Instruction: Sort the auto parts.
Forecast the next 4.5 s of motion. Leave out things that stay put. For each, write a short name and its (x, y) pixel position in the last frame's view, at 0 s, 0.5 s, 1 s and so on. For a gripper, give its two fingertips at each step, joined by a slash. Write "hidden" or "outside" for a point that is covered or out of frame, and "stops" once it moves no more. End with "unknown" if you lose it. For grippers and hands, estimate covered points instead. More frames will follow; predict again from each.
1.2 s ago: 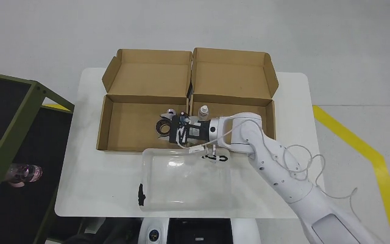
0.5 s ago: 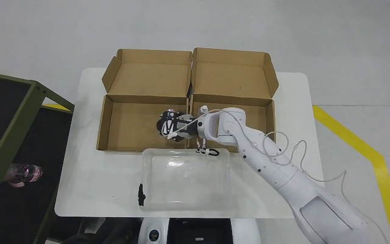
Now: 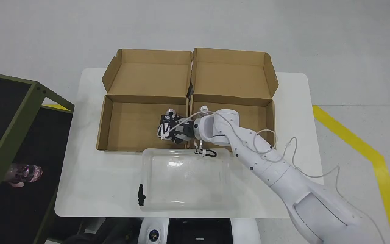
robot's right gripper: (163, 138)/(165, 122) (163, 140)/(167, 117) (154, 136)/(160, 104) (170, 137)/(183, 97) (200, 140)/(221, 101) (226, 142)/(254, 107) (251, 143)/(284, 116) (263, 144)/(300, 122) stops

